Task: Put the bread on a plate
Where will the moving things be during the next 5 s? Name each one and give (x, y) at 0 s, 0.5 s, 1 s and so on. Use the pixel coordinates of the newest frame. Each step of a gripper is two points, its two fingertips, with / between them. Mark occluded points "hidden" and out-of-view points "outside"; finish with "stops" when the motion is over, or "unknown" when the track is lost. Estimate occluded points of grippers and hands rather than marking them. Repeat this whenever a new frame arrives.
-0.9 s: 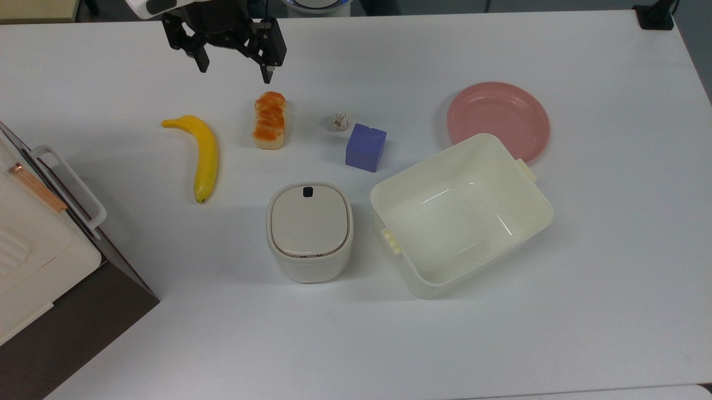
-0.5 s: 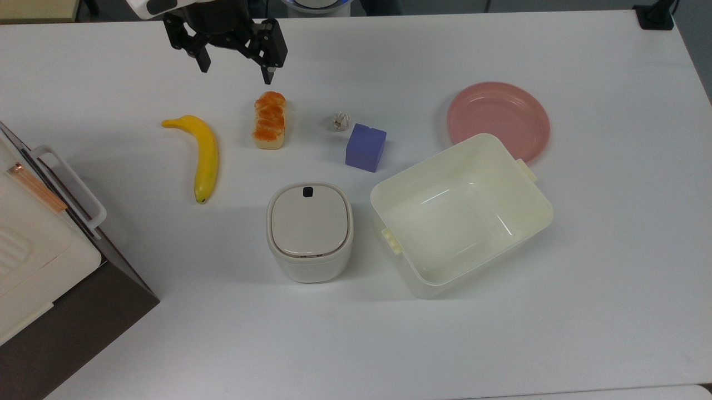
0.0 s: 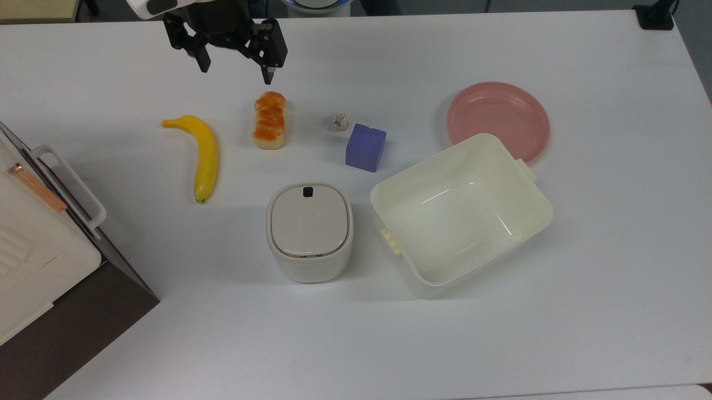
bread roll: (269, 120) (269, 120) (269, 120) (269, 120) (269, 120) (269, 120) (269, 122) (275, 131) (354, 116) (461, 103) (483, 115)
gripper: (209, 68)/(266, 80) (209, 68)/(267, 80) (210, 69)/(267, 81) (215, 73)/(272, 84) (244, 82)/(298, 91) (252, 116)/(300, 123) (261, 130)/(302, 132) (265, 136)/(276, 137) (353, 124)/(359, 124) (469, 96)/(477, 97) (487, 96)/(532, 103)

